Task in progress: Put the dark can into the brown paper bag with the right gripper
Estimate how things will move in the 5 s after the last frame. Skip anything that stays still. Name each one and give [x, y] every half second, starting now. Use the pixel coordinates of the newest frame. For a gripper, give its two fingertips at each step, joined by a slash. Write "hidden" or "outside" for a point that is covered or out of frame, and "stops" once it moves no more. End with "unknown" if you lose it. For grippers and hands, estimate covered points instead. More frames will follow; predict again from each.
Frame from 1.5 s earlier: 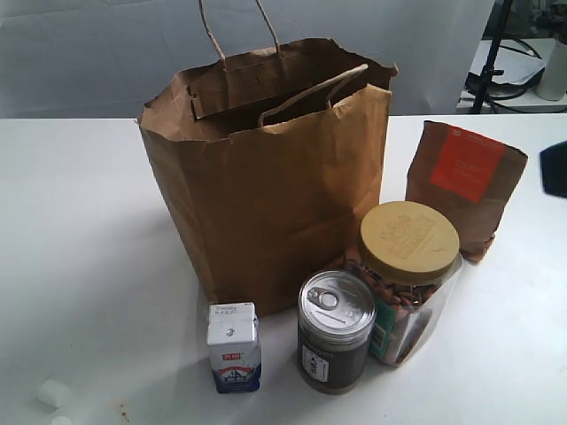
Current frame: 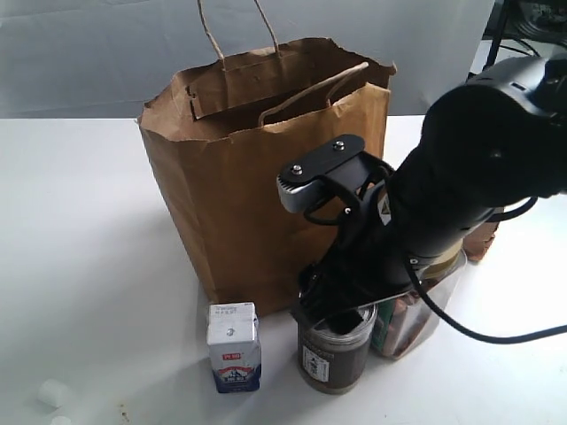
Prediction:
dark can with silver lid: [335, 332] [333, 333] [326, 333] [318, 322] [304, 317] [292, 313] [292, 313] [292, 313] [302, 275] [318, 129] [266, 15]
clear nut jar with yellow lid: [409, 277] [413, 274] [414, 272] [417, 267] stops
robot's right gripper: [311, 321]/[364, 276] [309, 317]/[362, 275] [284, 311]/[345, 269] [284, 318]/[355, 269] [297, 319]/[368, 269] [282, 290]/[354, 241] [261, 307]/[331, 252] [257, 316]/[315, 269] [265, 281]/[324, 239] [287, 147]/[370, 112] outside

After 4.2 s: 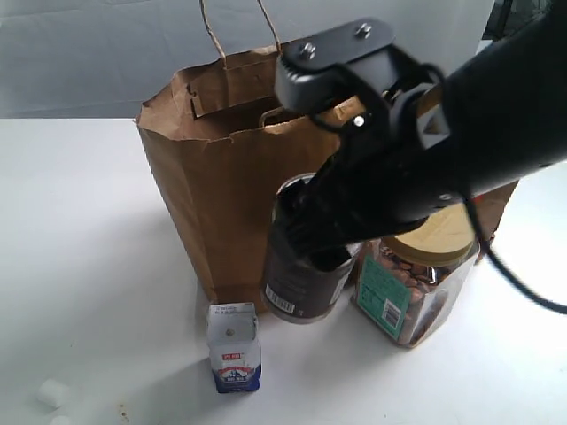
dark can with silver lid: [309, 250] [323, 49] [248, 19] [254, 71] [261, 44] hidden hidden hidden hidden hidden hidden
robot's right gripper: [275, 247]/[341, 205] outside outside [208, 45]/[274, 22] outside outside outside outside outside outside outside

